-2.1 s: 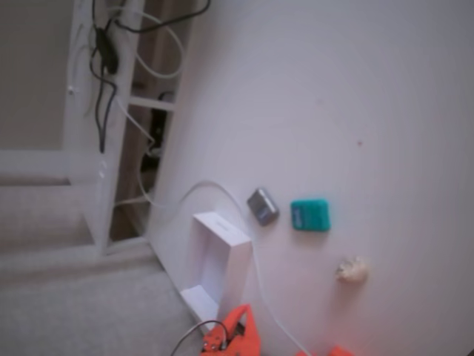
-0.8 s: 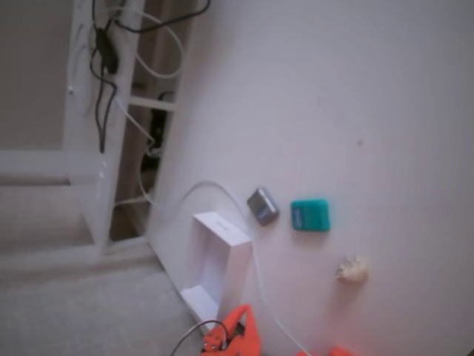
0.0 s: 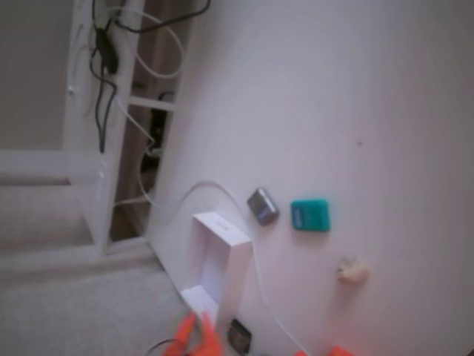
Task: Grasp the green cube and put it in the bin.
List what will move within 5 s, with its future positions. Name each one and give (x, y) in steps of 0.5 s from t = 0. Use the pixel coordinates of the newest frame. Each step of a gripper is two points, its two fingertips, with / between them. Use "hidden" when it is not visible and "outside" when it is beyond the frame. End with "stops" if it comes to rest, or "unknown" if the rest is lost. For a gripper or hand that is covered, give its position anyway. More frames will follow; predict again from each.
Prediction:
orange robot gripper: (193, 314)/(204, 313) (76, 340)/(104, 345) (194, 243)/(221, 288) (237, 227)/(252, 268) (244, 214)/(262, 263) (225, 201)/(259, 268) (281, 186)/(297, 263) (297, 178)/(309, 254) (303, 181)/(311, 247) (312, 191)/(314, 243) (312, 199)/(312, 239)

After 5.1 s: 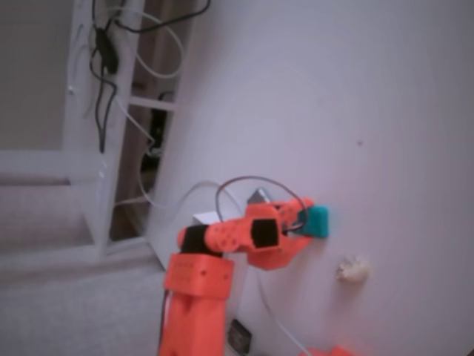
green rectangular case: (310, 221) (304, 217) (268, 212) (209, 232) (170, 258) (206, 248) (220, 251) stops
orange robot gripper: (312, 201)/(312, 238) (306, 198)/(307, 234) (263, 195)/(271, 228) (200, 218)/(217, 244) (151, 253)/(180, 269) (154, 262)/(197, 271) (113, 306)/(169, 300) (137, 308)/(189, 302) (179, 305)/(220, 303) (230, 302)/(248, 305) (244, 306)/(248, 306)

